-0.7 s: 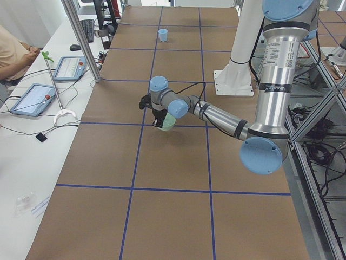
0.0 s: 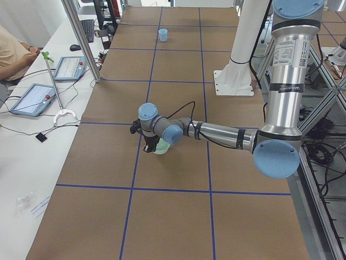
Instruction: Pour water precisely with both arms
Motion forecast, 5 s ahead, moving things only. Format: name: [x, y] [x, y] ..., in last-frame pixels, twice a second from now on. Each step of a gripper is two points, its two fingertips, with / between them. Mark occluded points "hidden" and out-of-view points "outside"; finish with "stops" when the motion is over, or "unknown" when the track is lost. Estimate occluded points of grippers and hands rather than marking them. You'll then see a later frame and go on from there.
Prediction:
light green bowl: [161, 145] [159, 148] [158, 150] stops
robot's left gripper: [154, 150]/[154, 150] [152, 156]/[154, 153] [141, 155]/[148, 145] [126, 167]/[138, 152] [122, 189]/[134, 171] [130, 194]/[133, 174] [140, 198]/[144, 178] [146, 202]/[150, 182] [148, 204]/[152, 184] [149, 205]/[153, 185] [151, 208]/[154, 187]

